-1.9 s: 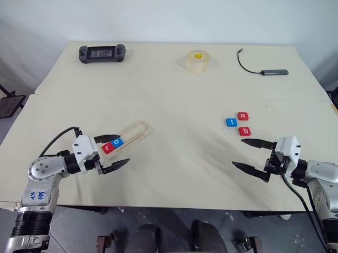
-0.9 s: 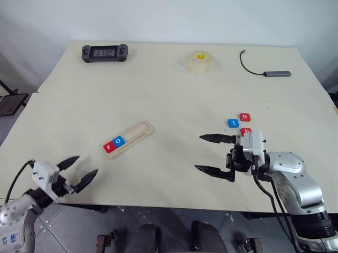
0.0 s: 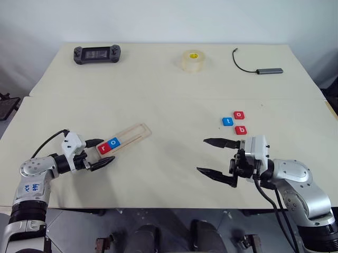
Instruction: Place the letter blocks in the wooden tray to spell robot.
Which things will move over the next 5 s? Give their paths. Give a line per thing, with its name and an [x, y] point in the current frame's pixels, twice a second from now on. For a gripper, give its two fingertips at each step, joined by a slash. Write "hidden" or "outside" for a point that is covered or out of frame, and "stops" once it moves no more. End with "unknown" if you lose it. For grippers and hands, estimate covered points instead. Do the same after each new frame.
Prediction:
wooden tray: [124, 142] [125, 141] [154, 145] [183, 151] [205, 156] [202, 155] [198, 154] [200, 155] stops
red letter r block: [104, 149] [106, 148] [133, 150] [161, 152] [183, 153] [180, 152] stops
blue letter o block: [114, 143] [115, 142] [143, 146] [172, 150] [194, 153] [190, 153] [187, 152] [189, 152] stops
red letter b block: [241, 130] [242, 131] [249, 133] [249, 133] [249, 133] [246, 132] [242, 130] [244, 131] [245, 132] [245, 131] [251, 137]
red letter o block: [239, 115] [240, 115] [248, 118] [248, 118] [248, 118] [244, 117] [241, 115] [242, 116] stops
blue letter t block: [228, 121] [229, 122] [237, 124] [237, 124] [237, 124] [233, 123] [229, 121] [231, 122] stops
left gripper: [104, 140]/[115, 157] [106, 140]/[116, 156] [134, 141]/[141, 159] [164, 144]/[167, 163] [186, 145]/[186, 164] [166, 142]/[169, 163] [146, 139]/[152, 162] [138, 138]/[147, 160] [137, 137]/[147, 159] [140, 137]/[150, 160] [149, 136]/[157, 160]
right gripper: [203, 140]/[196, 168] [204, 141]/[196, 168] [221, 145]/[213, 172] [249, 158]/[237, 182] [271, 168]/[256, 191] [276, 146]/[257, 164] [281, 124]/[258, 138] [258, 125]/[248, 131] [246, 128]/[242, 130] [244, 128]/[240, 131] [250, 134]/[246, 137]

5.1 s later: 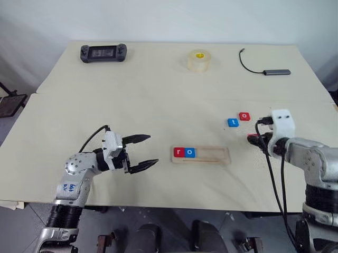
red letter b block: [253, 138] [251, 155] [249, 158] [242, 155] [223, 149] [203, 148] [202, 151] [201, 153] stops
left gripper: [151, 136]/[159, 160] [157, 137]/[162, 161] [158, 138]/[164, 164] [158, 139]/[164, 165] [158, 141]/[163, 168] stops
right gripper: [252, 135]/[247, 138] [250, 148]/[245, 150] [251, 149]/[248, 163] [241, 147]/[242, 166] [222, 143]/[223, 158] [201, 141]/[202, 154] [200, 144]/[200, 156] [200, 136]/[201, 158] [209, 152]/[209, 154] [212, 147]/[211, 151] [247, 145]/[238, 155]

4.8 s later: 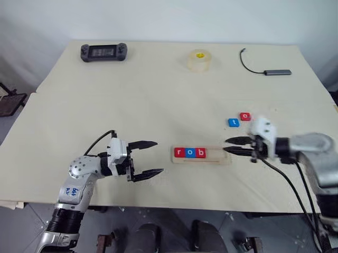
red letter o block: [245, 116] [240, 115] [240, 115] [241, 115] [240, 115] [241, 115] [250, 124] [252, 141] [250, 150] [249, 156] [249, 156]
blue letter t block: [233, 123] [229, 121] [229, 121] [230, 122] [229, 121] stops
left gripper: [158, 143]/[164, 169] [154, 139]/[160, 163] [153, 138]/[160, 162] [153, 139]/[161, 163] [153, 139]/[161, 163] [155, 139]/[163, 163] [157, 139]/[164, 163] [160, 137]/[166, 162] [160, 137]/[166, 162] [160, 138]/[166, 164] [161, 139]/[166, 166]
right gripper: [224, 141]/[223, 149] [282, 151]/[261, 164] [277, 143]/[258, 153] [257, 129]/[246, 135] [242, 112]/[238, 114] [235, 114]/[231, 118] [247, 124]/[243, 127] [252, 141]/[247, 144] [254, 143]/[243, 154] [251, 144]/[243, 163] [243, 146]/[246, 167]

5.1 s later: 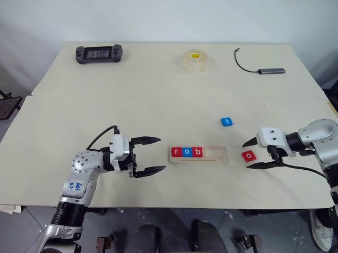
red letter o block: [249, 156] [241, 149] [211, 149] [210, 151] [208, 151] [210, 153] [211, 153] [207, 151] stops
blue letter t block: [227, 122] [225, 121] hidden hidden [226, 121] [230, 122] [231, 123] [226, 122] [227, 122] [227, 122] [242, 135]
right gripper: [242, 147]/[246, 167] [239, 143]/[240, 155] [209, 143]/[210, 155] [218, 145]/[218, 156] [225, 147]/[224, 154] [232, 143]/[230, 150] [251, 140]/[242, 150] [274, 131]/[252, 143] [224, 119]/[220, 121] [225, 121]/[221, 123] [240, 133]/[236, 135]

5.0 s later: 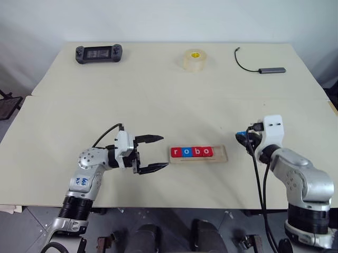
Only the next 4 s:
blue letter t block: [242, 135] [244, 143] [245, 151] [247, 157] [236, 155] [225, 152] [220, 151] [220, 151] [216, 152]
left gripper: [164, 138]/[169, 163] [162, 138]/[167, 163] [160, 138]/[165, 164] [158, 139]/[164, 164] [158, 140]/[164, 165] stops
right gripper: [240, 133]/[236, 135] [242, 139]/[239, 146] [243, 144]/[242, 157] [243, 151]/[244, 164] [231, 147]/[233, 163] [219, 143]/[222, 161] [227, 143]/[228, 157] [227, 149]/[227, 153] [223, 152]/[223, 154]

